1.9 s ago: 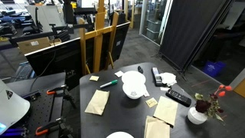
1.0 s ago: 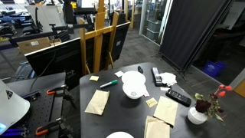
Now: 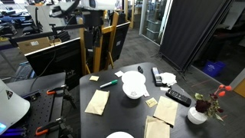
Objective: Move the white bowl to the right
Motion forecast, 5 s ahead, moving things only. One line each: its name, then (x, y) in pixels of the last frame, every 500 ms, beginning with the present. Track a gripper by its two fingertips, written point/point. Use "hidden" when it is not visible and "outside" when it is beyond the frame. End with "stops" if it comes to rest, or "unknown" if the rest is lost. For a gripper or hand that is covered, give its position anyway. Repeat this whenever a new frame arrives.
gripper: (93, 55)/(98, 47) (110, 69)/(115, 59) (112, 87)/(119, 77) (113, 88)/(120, 77) (115, 92)/(123, 81) (120, 96)/(128, 84) (123, 99)/(130, 87) (124, 100)/(131, 88) (124, 105)/(131, 94) stops

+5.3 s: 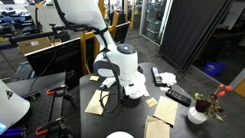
white bowl with black pattern: (134, 90) (135, 91) (136, 91) (136, 95) (131, 99) (123, 102) (119, 107) (117, 111) stops
gripper: (126, 104)/(131, 94) (129, 101)/(131, 97) (131, 99)/(131, 98) (129, 104)/(130, 103) (123, 107)/(124, 106) (114, 110)/(115, 109) (109, 115)/(111, 114) (104, 119)/(108, 117) (97, 122)/(110, 116) (96, 121)/(111, 113) (99, 116)/(113, 106)

